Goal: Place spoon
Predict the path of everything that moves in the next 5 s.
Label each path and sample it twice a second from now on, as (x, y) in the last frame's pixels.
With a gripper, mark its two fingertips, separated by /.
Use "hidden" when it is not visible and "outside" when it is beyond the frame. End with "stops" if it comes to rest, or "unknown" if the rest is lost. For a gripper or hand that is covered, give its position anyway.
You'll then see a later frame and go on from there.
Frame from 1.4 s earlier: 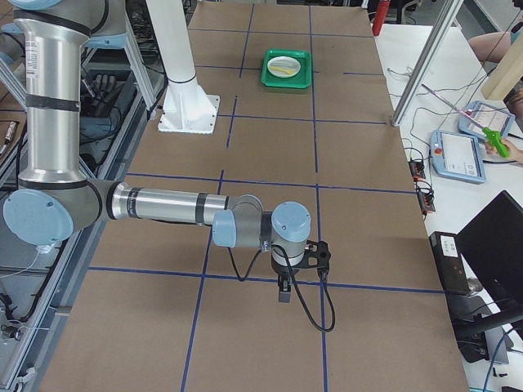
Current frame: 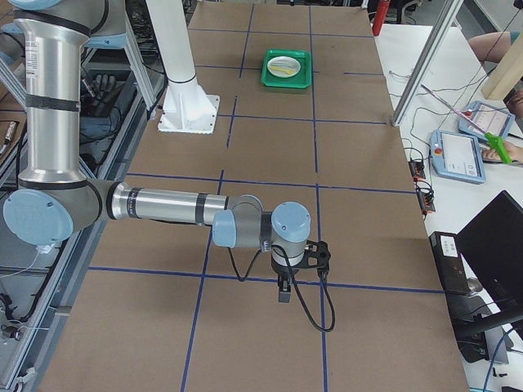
yellow plastic spoon: (283, 70) (283, 70) (283, 70) (283, 70) (283, 70) (283, 69) (283, 68) (283, 74) (283, 79) stops
right gripper: outside (293, 33)/(293, 30) (290, 45)/(290, 42) (286, 59)/(286, 56) (282, 73)/(282, 69) (282, 72)/(282, 69) (281, 71)/(281, 69) (283, 75)/(283, 74) (283, 80)/(283, 78) (287, 77)/(287, 74) (297, 63)/(297, 60)

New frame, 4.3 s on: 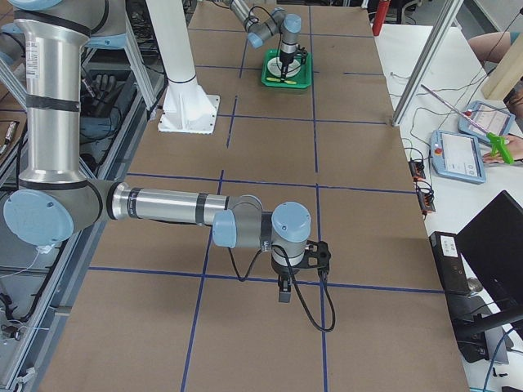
right gripper: (283, 82)/(283, 80) (293, 69)/(293, 66) (303, 55)/(303, 53) (312, 43)/(312, 41) outside outside outside outside outside outside outside

